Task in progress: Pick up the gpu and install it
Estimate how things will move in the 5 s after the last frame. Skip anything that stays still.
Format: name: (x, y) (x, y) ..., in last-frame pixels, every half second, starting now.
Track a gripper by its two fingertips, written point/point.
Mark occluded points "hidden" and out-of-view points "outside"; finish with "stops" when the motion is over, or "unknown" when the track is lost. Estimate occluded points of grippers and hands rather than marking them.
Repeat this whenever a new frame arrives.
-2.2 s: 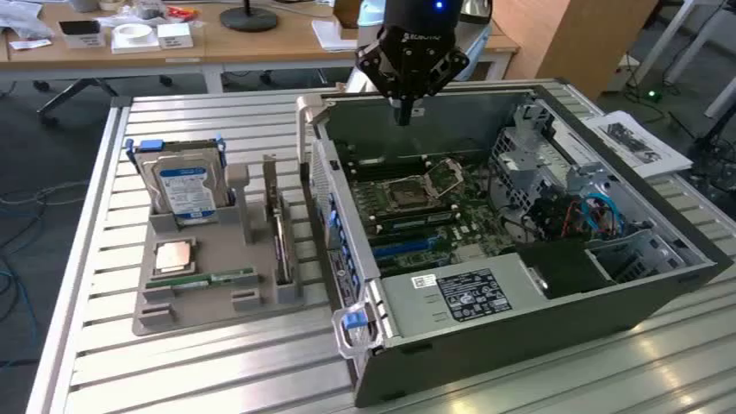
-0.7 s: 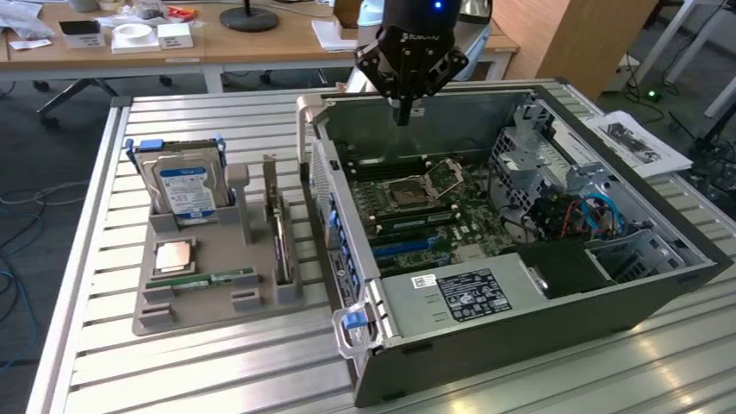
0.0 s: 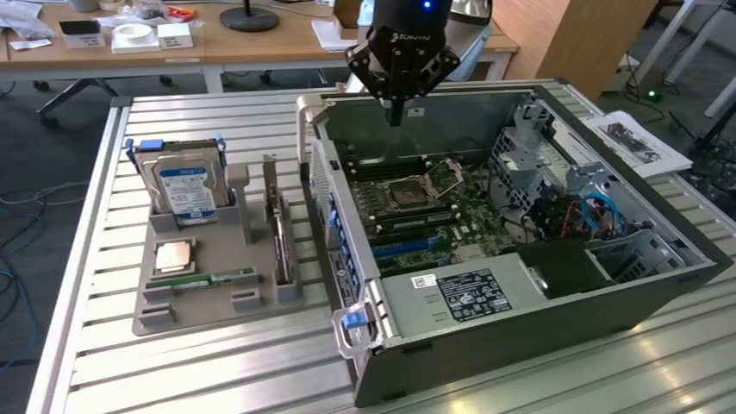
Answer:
black robot gripper: (391, 124)/(397, 124) (384, 125)/(390, 125) (376, 126)/(381, 126) (366, 127)/(372, 127) (357, 128)/(362, 128) (346, 128)/(352, 128) (335, 129)/(341, 129) (323, 131)/(329, 131) (314, 132)/(320, 132) (308, 132)/(315, 132) (307, 132)/(314, 132)

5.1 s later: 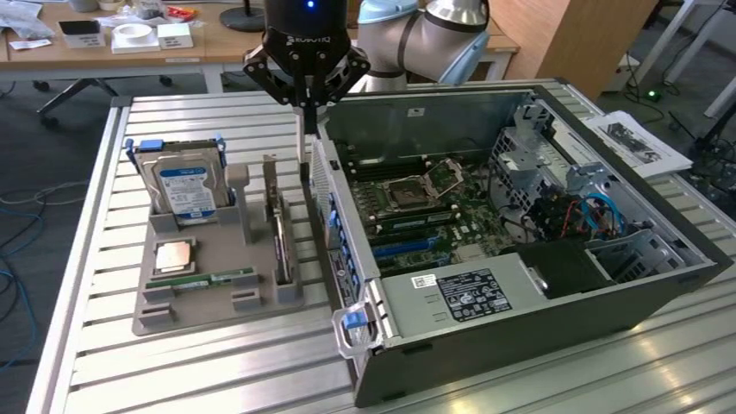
black robot gripper: (307, 132)/(314, 132) (307, 132)/(314, 132) (304, 133)/(311, 133) (299, 133)/(305, 133) (291, 135)/(298, 135) (282, 136)/(289, 136) (276, 136)/(283, 136) (270, 138)/(277, 138) stops

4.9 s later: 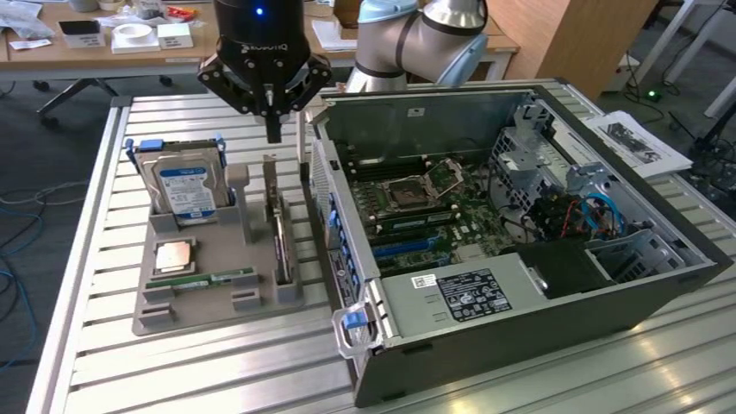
black robot gripper: (270, 141)/(277, 141) (272, 146)/(279, 146) (273, 152)/(279, 152) (271, 154)/(278, 154) (269, 155)/(276, 155) (268, 157)/(275, 157) (266, 159)/(273, 159) (266, 160)/(273, 160) (266, 160)/(273, 160) (264, 160)/(274, 160) (260, 162)/(279, 161)

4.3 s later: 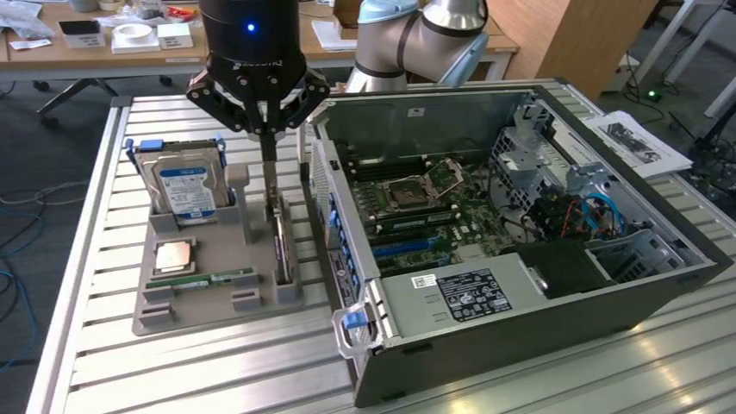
black robot gripper: (266, 160)/(273, 160) (261, 161)/(277, 160) (257, 163)/(281, 161) (253, 165)/(286, 162) (251, 167)/(289, 164) (251, 174)/(289, 170) (252, 181)/(290, 177) (253, 186)/(290, 183) (254, 191)/(290, 188) (255, 196)/(290, 192) (255, 202)/(291, 199)

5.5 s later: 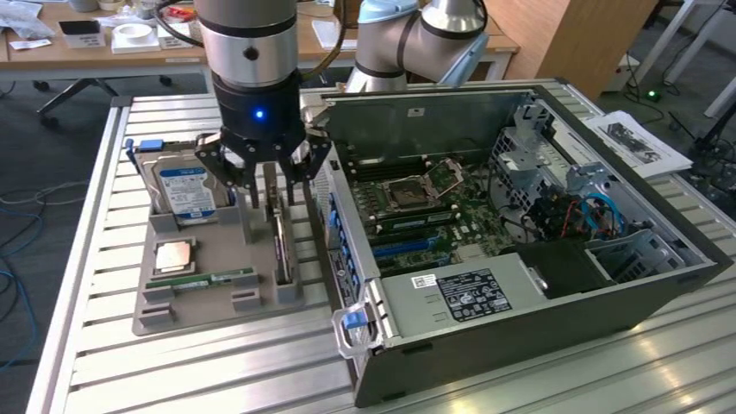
black robot gripper: (255, 207)/(291, 204) (256, 212)/(291, 208) (256, 216)/(291, 211) (255, 217)/(292, 213) (254, 219)/(293, 214) (253, 222)/(293, 217) (254, 225)/(293, 221) (254, 229)/(293, 225) (254, 233)/(293, 229) stops

